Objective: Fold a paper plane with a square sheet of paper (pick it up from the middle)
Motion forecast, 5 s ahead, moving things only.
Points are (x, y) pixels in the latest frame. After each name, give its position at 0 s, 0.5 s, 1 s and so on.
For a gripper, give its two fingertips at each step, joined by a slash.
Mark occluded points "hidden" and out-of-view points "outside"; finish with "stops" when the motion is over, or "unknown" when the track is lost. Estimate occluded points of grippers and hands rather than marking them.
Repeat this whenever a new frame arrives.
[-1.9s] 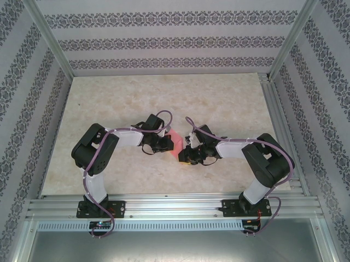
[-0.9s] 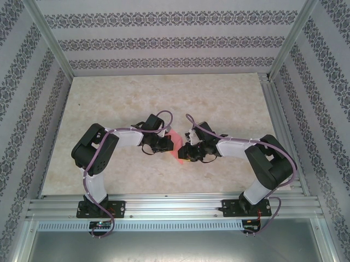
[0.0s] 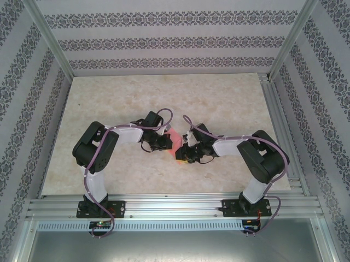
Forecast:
robot's right gripper: (174, 159)/(177, 161) (176, 155)/(178, 156) (177, 150)/(178, 151) (177, 150)/(178, 150) (177, 146)/(178, 146) (177, 145)/(179, 146) (178, 138)/(180, 139) (178, 140)/(180, 141) (178, 138)/(179, 138) (178, 138)/(180, 139) (174, 153)/(176, 154)

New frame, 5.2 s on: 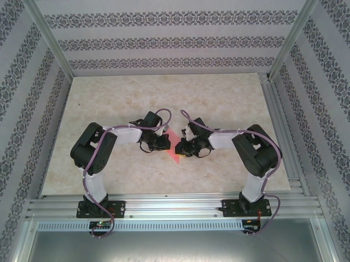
robot's left gripper: (169, 149)/(170, 149) (169, 149)/(169, 149) (169, 149)/(169, 149) (168, 149)/(169, 149) (164, 139)/(168, 138) (159, 153)/(168, 149) (164, 155)/(172, 150) (168, 153)/(172, 150) (168, 153)/(172, 149) (162, 152)/(168, 148) (164, 152)/(167, 150)
robot's right gripper: (175, 154)/(176, 155) (172, 160)/(174, 161) (172, 161)/(174, 161) (173, 160)/(176, 161) (178, 141)/(183, 143) (177, 144)/(180, 145) (175, 147)/(177, 147) stops

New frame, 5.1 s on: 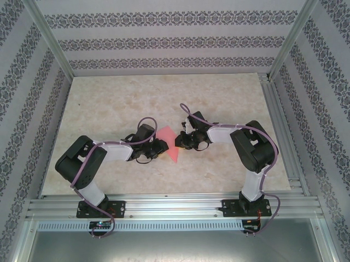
pink folded paper: (169, 142) (169, 142) (168, 141) (164, 136) (164, 139) (175, 146) (180, 151) stops
robot's left gripper: (164, 152)/(168, 149) (165, 152)/(168, 149) (167, 150)/(168, 150) (164, 143)/(165, 142) (158, 137)/(158, 137) (175, 153)/(176, 154) (181, 158)/(192, 164) (162, 150)/(171, 148) (166, 151)/(173, 148) (167, 154)/(172, 151) (169, 153)/(174, 151)
robot's right gripper: (175, 146)/(176, 147) (175, 146)/(176, 147) (175, 146)/(177, 147) (179, 138)/(183, 140) (207, 137)/(212, 139) (218, 137)/(224, 141) (214, 140)/(218, 143) (180, 149)/(182, 150) (179, 151)/(181, 152) (182, 148)/(185, 149) (182, 148)/(186, 149)

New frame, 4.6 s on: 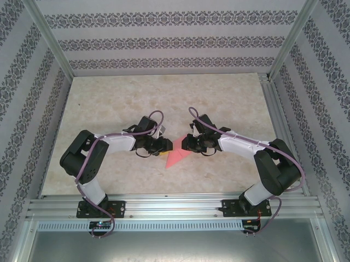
robot's left gripper: (168, 152)/(173, 150) (169, 153)/(174, 151) (172, 152)/(177, 150) (171, 152)/(176, 150) (171, 153)/(176, 151) (174, 153)/(175, 153) (176, 153)/(176, 153) (177, 155)/(177, 155) (175, 153)/(176, 153) (173, 153)/(173, 153) (170, 149)/(170, 149)
robot's right gripper: (182, 148)/(185, 149) (182, 148)/(186, 149) (182, 148)/(185, 149) (180, 149)/(183, 150) (180, 150)/(182, 151) (180, 150)/(184, 151) (180, 145)/(186, 148) (176, 142)/(183, 146) (175, 145)/(182, 149) (189, 139)/(198, 144) (190, 154)/(197, 154)

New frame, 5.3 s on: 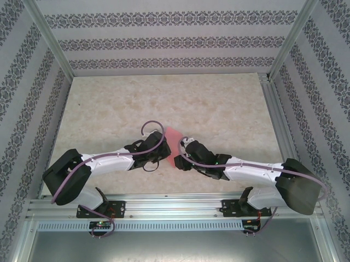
robot's left gripper: (168, 151)/(168, 151) (168, 150)/(168, 150) (168, 150)/(168, 150) (166, 151)/(168, 150) (158, 146)/(167, 140) (164, 147)/(170, 144) (166, 144)/(167, 144) stops
robot's right gripper: (176, 160)/(181, 158) (168, 163)/(174, 159) (169, 161)/(173, 159) (171, 160)/(171, 159) (171, 159)/(172, 159) (173, 161)/(173, 160) (171, 161)/(176, 157) (168, 157)/(172, 153) (169, 155)/(172, 153) (169, 160)/(175, 154) (171, 156)/(173, 154)

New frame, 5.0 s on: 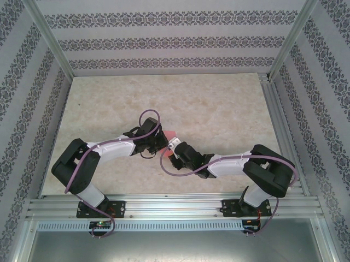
robot's left gripper: (166, 144)/(167, 144) (159, 147)/(170, 140) (158, 144)/(164, 140) (164, 146)/(168, 144) (171, 144)/(174, 142) (171, 145)/(174, 143) stops
robot's right gripper: (171, 156)/(173, 154) (170, 155)/(172, 154) (173, 154)/(175, 154) (173, 154)/(175, 154) (174, 153)/(175, 153) (175, 151)/(178, 152) (176, 155)/(178, 156) (177, 157)/(178, 157) (178, 154)/(179, 154) (173, 157)/(173, 157) (173, 158)/(174, 158)

